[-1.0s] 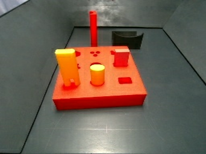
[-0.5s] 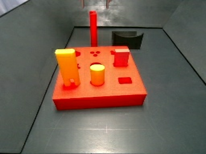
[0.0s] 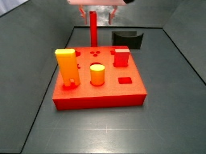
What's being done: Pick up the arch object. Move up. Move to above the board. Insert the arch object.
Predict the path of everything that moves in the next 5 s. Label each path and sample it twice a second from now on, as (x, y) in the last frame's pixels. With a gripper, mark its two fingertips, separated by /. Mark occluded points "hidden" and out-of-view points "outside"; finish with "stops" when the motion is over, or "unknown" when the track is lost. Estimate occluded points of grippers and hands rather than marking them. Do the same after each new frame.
long red arch peg: (94, 31) (97, 31) (96, 31) (97, 28) (96, 18) (92, 8) (89, 3) (88, 3) (91, 4) (99, 9) (107, 13)
gripper: (109, 24)/(89, 24) (103, 24)/(94, 24) (103, 24)/(93, 24) (103, 20)/(93, 20) (103, 8)/(92, 8) outside outside outside outside outside outside

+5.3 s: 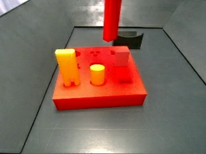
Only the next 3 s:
long red arch peg: (112, 15) (115, 18) (117, 22) (119, 26) (120, 31) (119, 40) (118, 46)
red board with holes: (99, 76) (99, 76) (99, 76) (99, 76) (99, 76) (97, 78) (97, 80)
yellow two-pronged peg: (68, 67) (68, 67) (68, 67) (68, 67) (67, 67) (65, 69) (64, 70)
yellow cylinder peg: (98, 75) (98, 75) (98, 75) (98, 75) (97, 75) (95, 77) (94, 79)
gripper: outside (127, 6)/(118, 3) (124, 14)/(120, 9) (126, 20)/(123, 16) (125, 24)/(122, 20) (124, 35)/(121, 30) (123, 44)/(120, 38)

